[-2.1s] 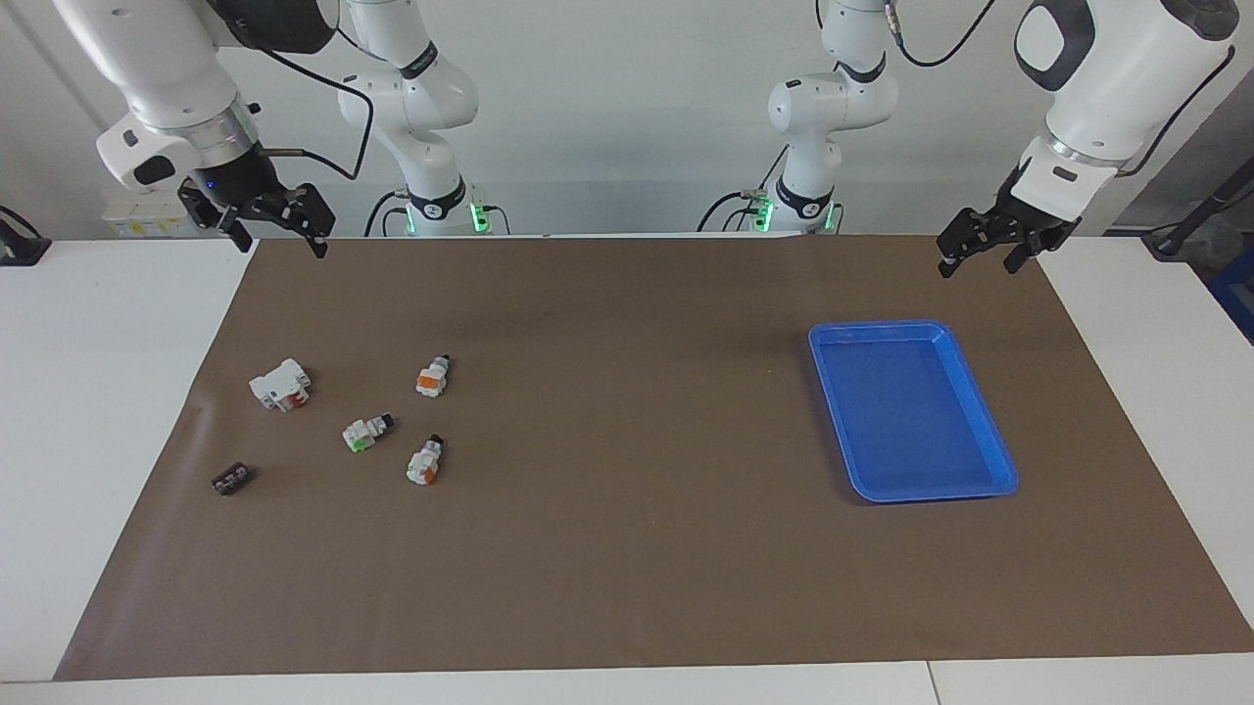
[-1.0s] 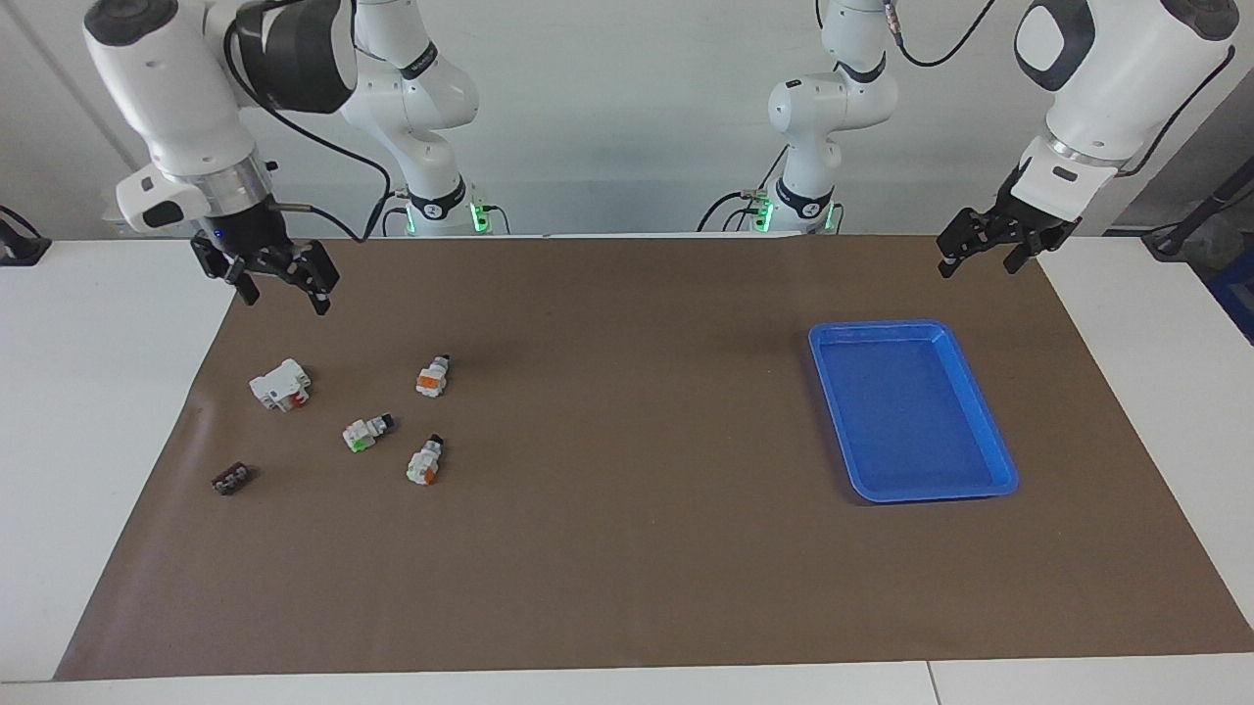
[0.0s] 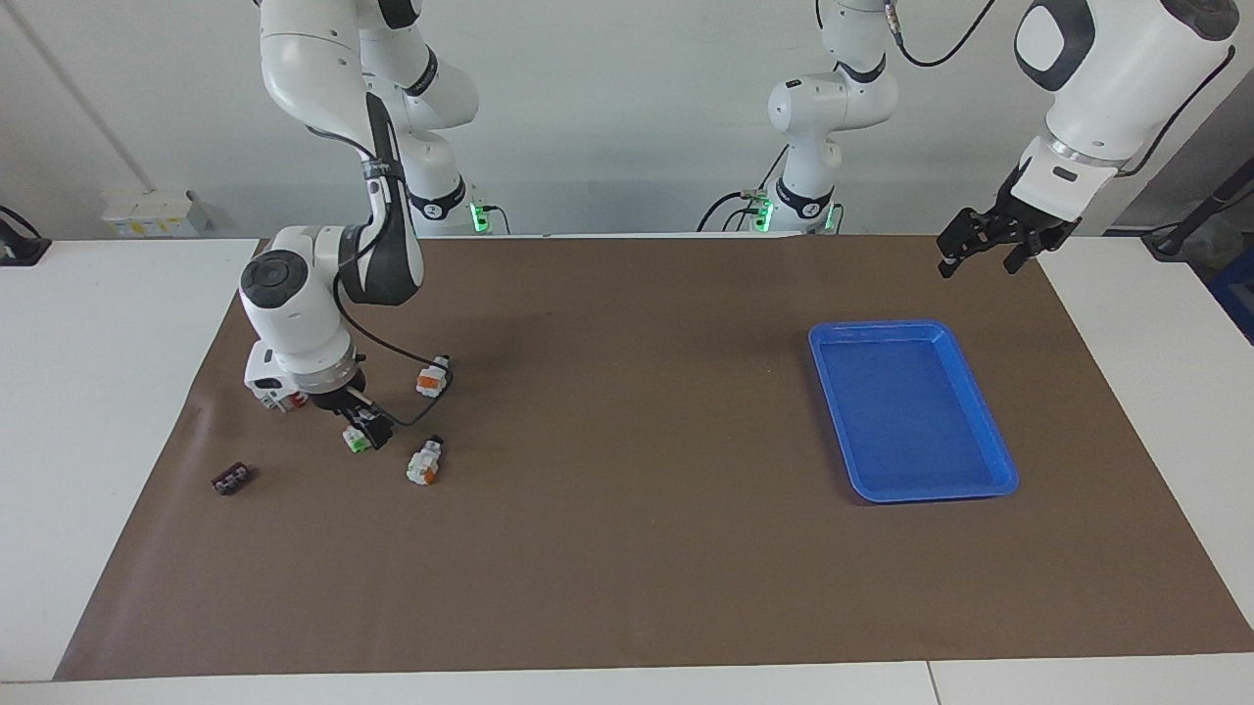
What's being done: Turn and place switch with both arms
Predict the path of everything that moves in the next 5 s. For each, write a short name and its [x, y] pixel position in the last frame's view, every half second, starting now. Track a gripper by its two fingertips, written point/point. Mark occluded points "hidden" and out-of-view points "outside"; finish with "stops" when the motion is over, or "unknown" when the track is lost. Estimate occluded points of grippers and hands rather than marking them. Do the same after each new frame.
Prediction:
white switch with green base and black knob: [366, 433] [366, 433] [366, 433] [364, 431] [374, 423] [447, 390] [555, 344] [655, 307] [708, 302] [723, 307] [722, 307]
robot's left gripper: [948, 271]/[1009, 266] [948, 271]/[1009, 266] [948, 271]/[1009, 266] [948, 271]/[1009, 266] [948, 271]/[1009, 266] [945, 271]/[1007, 267] [916, 282]/[968, 281] [859, 293]/[886, 291] [818, 281]/[826, 277] [769, 285]/[775, 280] [763, 289]/[769, 285]
robot's right gripper: [342, 414]/[379, 445] [341, 411]/[373, 444] [341, 416]/[371, 448] [349, 421]/[372, 446] [364, 430]/[373, 442] [417, 394]/[423, 408] [546, 339]/[551, 356] [665, 297]/[668, 314] [712, 303]/[716, 319] stops

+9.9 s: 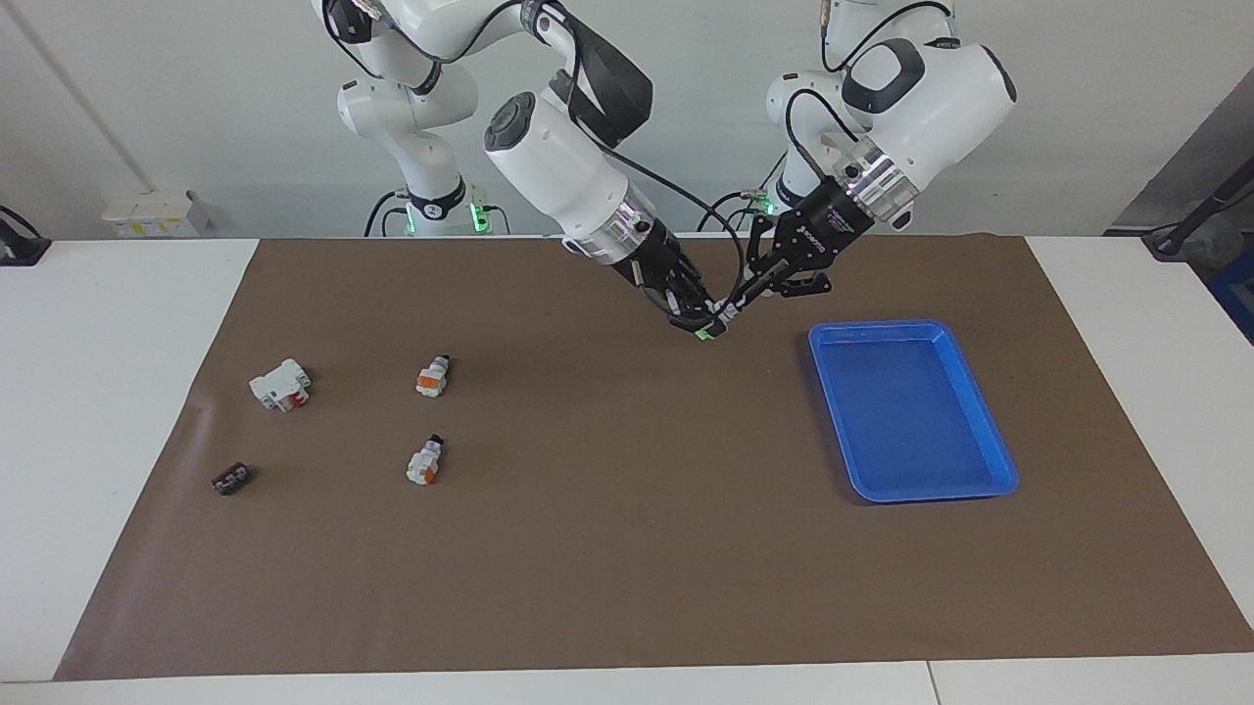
white switch with green base and black knob: [717, 317] [723, 322] [764, 351] [881, 367] [952, 368] [948, 368] [934, 358] [899, 352] stops
robot's left gripper: [744, 301]/[739, 296] [745, 302]/[740, 297] [787, 329]/[781, 325] [899, 352]/[893, 349] [979, 346]/[974, 342] [975, 355]/[972, 351] [962, 345]/[962, 341] [977, 350]/[992, 331] [940, 344]/[969, 331] [938, 287]/[973, 278] [942, 271]/[997, 267]
robot's right gripper: [716, 315]/[719, 332] [717, 316]/[721, 333] [706, 282]/[719, 323] [639, 279]/[669, 310] [502, 338]/[554, 357] [364, 315]/[428, 328] [293, 279]/[363, 288] [276, 267]/[346, 275] [273, 260]/[344, 268] [253, 252]/[325, 257] [253, 249]/[325, 253]

